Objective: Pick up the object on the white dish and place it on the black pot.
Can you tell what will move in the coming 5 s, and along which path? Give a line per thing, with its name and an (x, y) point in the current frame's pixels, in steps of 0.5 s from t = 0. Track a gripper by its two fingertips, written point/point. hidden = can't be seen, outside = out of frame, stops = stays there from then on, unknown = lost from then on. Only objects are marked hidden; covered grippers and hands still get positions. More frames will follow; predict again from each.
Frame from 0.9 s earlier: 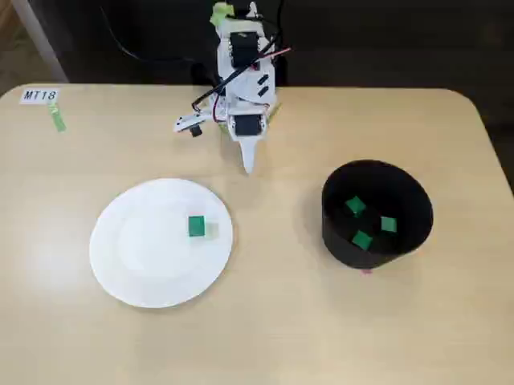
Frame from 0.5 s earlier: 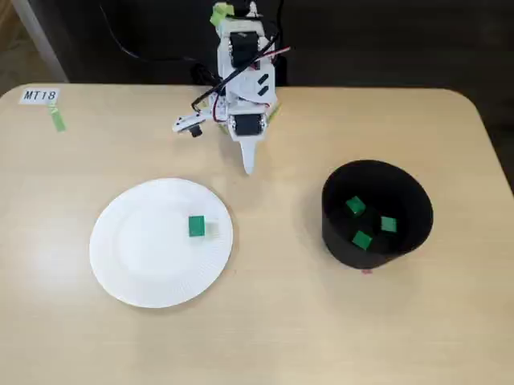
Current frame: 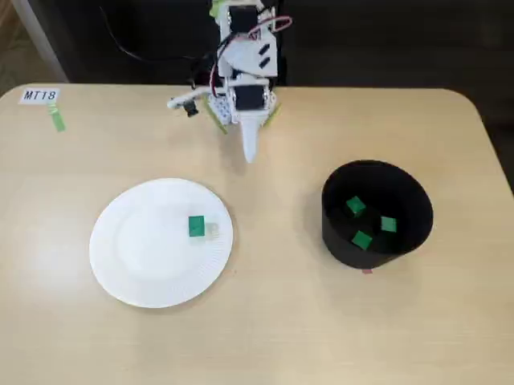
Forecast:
small green cube: (197, 226) (197, 226) (197, 226) (197, 226) (197, 226) (197, 226) (196, 224) (197, 219) (249, 208) (340, 203) (381, 210)
gripper: (249, 160)/(249, 160) (222, 152)/(222, 152) (204, 166)/(204, 166) (198, 193)/(198, 193) (195, 201)/(197, 211) (194, 203)/(198, 229) (195, 212)/(199, 237) (195, 214)/(196, 223) (225, 216)/(230, 222) (359, 201)/(371, 200) (379, 210)/(391, 210)

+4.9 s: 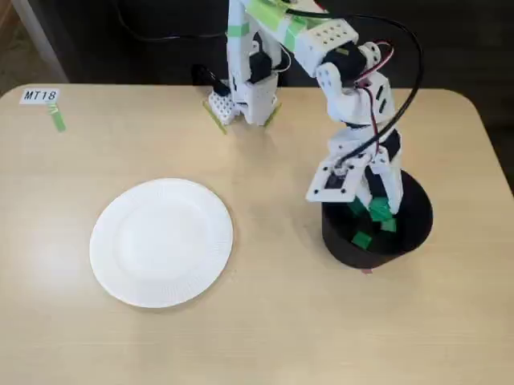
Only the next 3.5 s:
small green cube: (381, 209) (380, 212) (365, 217) (359, 219) stops
gripper: (376, 211)/(388, 212) (376, 213)/(388, 213) (373, 210)/(414, 211) (368, 211)/(368, 211) (238, 116)/(238, 116) (247, 156)/(247, 156) (259, 169)/(259, 169) (260, 171)/(260, 171)

